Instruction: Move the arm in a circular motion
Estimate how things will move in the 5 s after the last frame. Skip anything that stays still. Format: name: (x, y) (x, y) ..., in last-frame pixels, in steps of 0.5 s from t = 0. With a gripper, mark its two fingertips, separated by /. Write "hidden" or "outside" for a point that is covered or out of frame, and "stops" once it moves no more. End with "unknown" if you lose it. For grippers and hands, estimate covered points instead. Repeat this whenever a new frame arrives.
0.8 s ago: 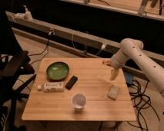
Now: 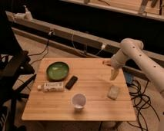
robot's right gripper: (111, 80)/(106, 66) (111, 80)/(106, 66) (111, 80)/(106, 66) (111, 83)/(108, 74) (111, 80)/(107, 70) (111, 82)/(107, 73) (111, 82)/(107, 72) (112, 81)/(109, 74) (105, 75)/(104, 74) (99, 70)/(98, 68) (102, 74)/(99, 66)

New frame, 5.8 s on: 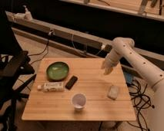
robot's right gripper: (106, 76)/(103, 68) (102, 74)/(100, 70) (104, 70)/(104, 70) (97, 69)/(97, 69) (86, 74)/(86, 73) (89, 82)/(89, 81) (105, 81)/(105, 80) (109, 76)/(108, 74) (108, 78)/(106, 73) (109, 78)/(107, 73) (106, 76)/(106, 75)

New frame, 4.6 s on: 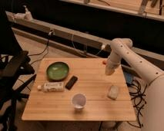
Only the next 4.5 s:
robot's right gripper: (108, 78)/(106, 74) (105, 75)/(105, 74) (96, 68)/(96, 68) (86, 74)/(85, 72) (87, 88)/(81, 79) (89, 84)/(83, 76) (90, 84)/(84, 76) (89, 83)/(88, 81) (102, 85)/(101, 84) (111, 78)/(110, 75)

